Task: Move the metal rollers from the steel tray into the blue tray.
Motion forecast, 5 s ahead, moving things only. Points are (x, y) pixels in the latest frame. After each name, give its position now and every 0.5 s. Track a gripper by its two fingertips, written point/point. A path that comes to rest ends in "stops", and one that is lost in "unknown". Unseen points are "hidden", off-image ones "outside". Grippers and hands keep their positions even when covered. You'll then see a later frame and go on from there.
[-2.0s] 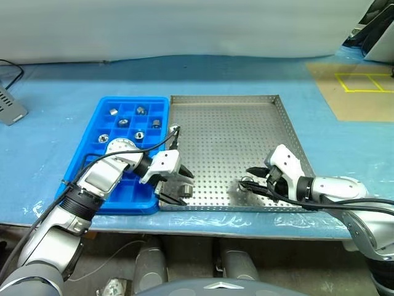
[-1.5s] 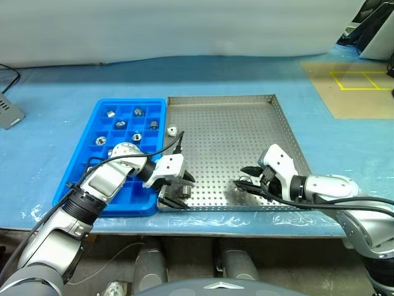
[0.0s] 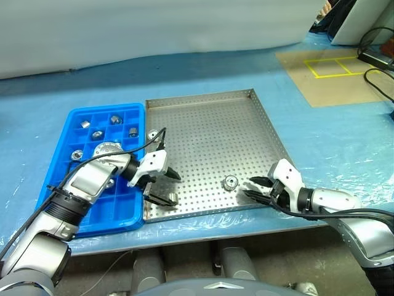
metal roller: (173, 199) (173, 198) (173, 196) (175, 190) (178, 164) (160, 151) (120, 164) (104, 178) (105, 185) stops
metal roller: (153, 136) (152, 137) (152, 138) (153, 137) (155, 136) (163, 133) (176, 131) (182, 129) (182, 129) (179, 129) (177, 129)
metal roller: (230, 183) (228, 182) (228, 181) (229, 182) (231, 182) (237, 184) (247, 188) (252, 190) (252, 190) hidden hidden
left gripper: (180, 179)/(177, 203) (180, 186)/(177, 203) (180, 188)/(177, 202) (183, 184)/(181, 194) (184, 159)/(185, 168) (166, 144)/(169, 153) (124, 157)/(131, 163) (103, 165)/(114, 171) (105, 160)/(119, 167) (116, 145)/(131, 153) (123, 139)/(137, 148)
right gripper: (249, 179)/(243, 191) (249, 178)/(243, 190) (249, 178)/(243, 190) (250, 179)/(244, 191) (240, 157)/(235, 171) (214, 135)/(210, 151) (185, 137)/(184, 152) (174, 140)/(175, 155) (177, 138)/(176, 153) (178, 127)/(173, 138) (178, 121)/(171, 127)

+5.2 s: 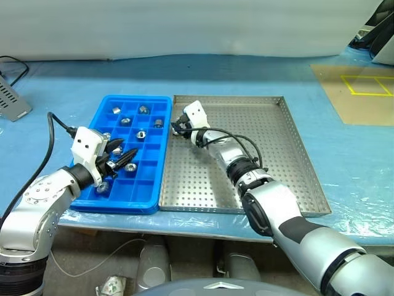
metal roller: (102, 187) (101, 188) (100, 189) (99, 190) (99, 190) (99, 190) (96, 192) (103, 188) (114, 180) (111, 182) (110, 182)
metal roller: (176, 129) (175, 130) (173, 130) (173, 130) (174, 128) (180, 119) (174, 120) (145, 138) (149, 146) (160, 145) (162, 152)
metal roller: hidden hidden hidden hidden hidden hidden (243, 185) (245, 187) hidden (253, 193) (254, 190)
left gripper: (124, 139)/(138, 149) (127, 138)/(141, 148) (128, 138)/(142, 147) (129, 140)/(142, 149) (130, 139)/(143, 149) (131, 138)/(144, 149) (125, 139)/(138, 151) (100, 147)/(116, 157) (94, 151)/(113, 160) (108, 142)/(123, 153) (129, 135)/(141, 148)
right gripper: (177, 121)/(171, 125) (176, 124)/(170, 130) (176, 127)/(170, 133) (177, 127)/(169, 133) (178, 126)/(170, 131) (185, 118)/(177, 124) (181, 119)/(173, 126) (151, 133)/(146, 143) (155, 142)/(150, 152) (170, 138)/(166, 148) (195, 130)/(190, 142)

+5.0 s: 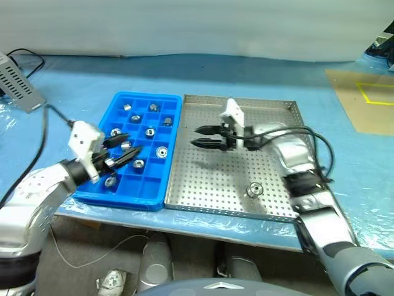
metal roller: (162, 152) (138, 160) hidden (137, 160) (137, 160) (137, 160) (137, 160) hidden hidden hidden hidden
metal roller: (254, 190) (234, 181) (231, 181) (233, 181) (232, 181) (233, 181) (232, 181) (233, 182) (235, 181) (237, 182) (234, 185)
left gripper: (129, 135)/(141, 148) (188, 133)/(195, 147) (190, 152)/(196, 166) (189, 155)/(196, 168) (190, 154)/(196, 168) (187, 155)/(194, 168) (185, 155)/(192, 168) (180, 153)/(188, 166) stops
right gripper: (195, 130)/(190, 142) (236, 148)/(227, 158) (239, 167)/(231, 178) (234, 173)/(226, 184) (238, 156)/(225, 174) (233, 162)/(223, 177) (230, 167)/(223, 176) (227, 162)/(224, 168) (237, 164)/(229, 177) (238, 172)/(230, 187) (229, 172)/(225, 179)

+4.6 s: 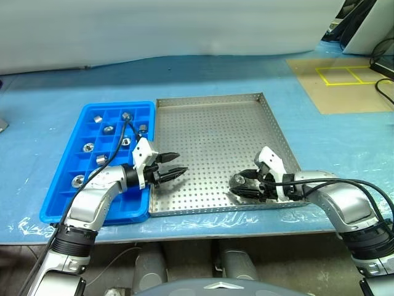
metal roller: hidden hidden hidden hidden hidden hidden hidden (92, 197) (102, 189) (117, 179) (122, 176)
metal roller: hidden hidden hidden hidden hidden hidden hidden (144, 160) (154, 156) (168, 152) (171, 150)
metal roller: (237, 182) (233, 186) (233, 186) (233, 187) (233, 187) (233, 186) (229, 182) (206, 159) (182, 156) (161, 171) (153, 182)
left gripper: (180, 155)/(188, 168) (180, 155)/(188, 168) (180, 155)/(188, 169) (180, 158)/(189, 172) (180, 160)/(188, 174) (180, 159)/(188, 173) (175, 155)/(184, 169) (156, 139)/(165, 153) (124, 153)/(139, 164) (103, 172)/(119, 182) (114, 168)/(131, 178)
right gripper: (238, 173)/(230, 189) (227, 171)/(224, 177) (233, 173)/(228, 183) (237, 174)/(228, 191) (234, 178)/(224, 197) (235, 178)/(227, 195) (230, 174)/(224, 188) (207, 152)/(200, 166) (183, 148)/(177, 163) (160, 163)/(158, 179) (164, 164)/(161, 180)

